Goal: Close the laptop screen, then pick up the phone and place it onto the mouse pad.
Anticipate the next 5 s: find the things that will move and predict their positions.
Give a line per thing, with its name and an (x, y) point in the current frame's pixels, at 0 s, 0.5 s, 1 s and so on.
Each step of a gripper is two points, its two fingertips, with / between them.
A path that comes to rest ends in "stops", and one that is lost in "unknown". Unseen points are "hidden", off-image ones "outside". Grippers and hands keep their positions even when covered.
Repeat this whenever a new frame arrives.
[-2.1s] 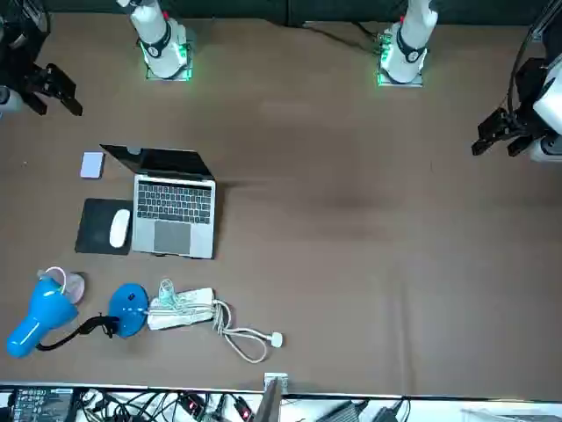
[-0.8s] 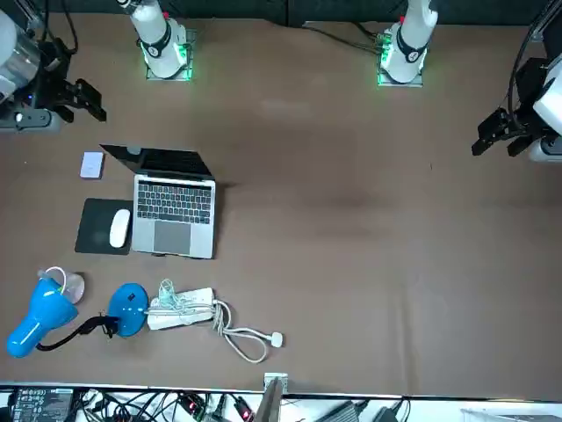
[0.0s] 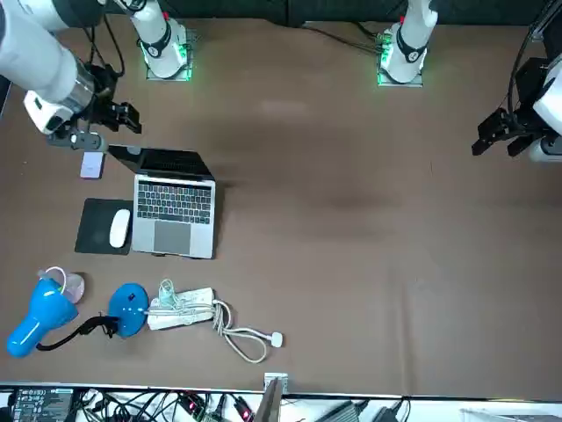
silver laptop: (169, 202) (169, 202) (169, 202) (169, 204) (170, 208) (171, 211) (171, 213) stops
left gripper: (140, 132)/(116, 130) (148, 136)/(133, 134) (148, 142)/(140, 141) (150, 149)/(144, 148) (151, 157)/(145, 156) (153, 169)/(148, 168) (157, 182)/(152, 181) (161, 195)/(157, 194) (167, 206)/(162, 205) (173, 215)/(168, 213) (160, 209)/(156, 207)

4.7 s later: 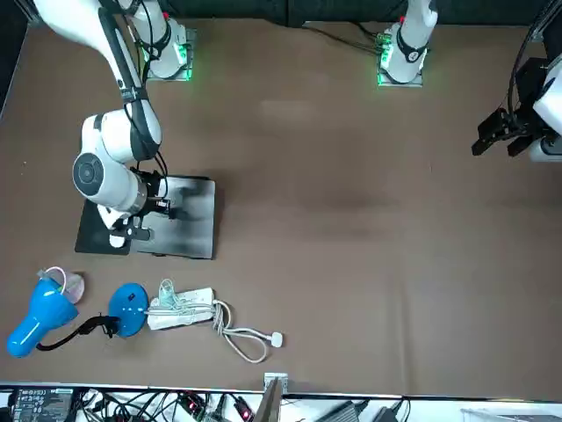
left gripper: (175, 217)/(170, 215) (153, 205)/(149, 203) (130, 191)/(125, 190) (97, 171)/(93, 170) (73, 156)/(69, 156) (73, 156)/(70, 156) (85, 157)/(81, 157) (92, 162)/(88, 161) stops

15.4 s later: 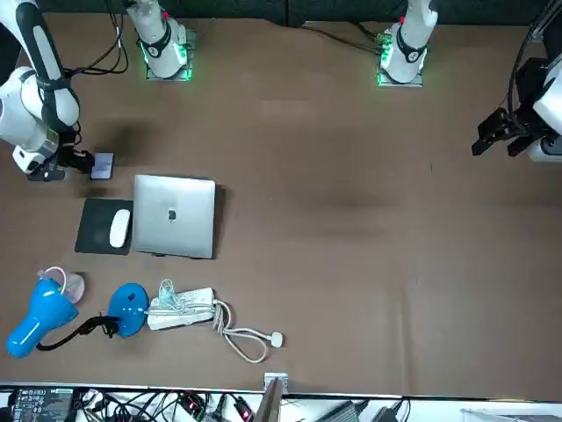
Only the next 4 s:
left gripper: (93, 166)/(89, 172) (91, 164)/(86, 168) (94, 164)/(89, 167) (109, 170)/(104, 171) (113, 169)/(109, 171) (107, 169)/(103, 171) (103, 170)/(99, 171) (112, 174)/(108, 175) (114, 176)/(110, 176)

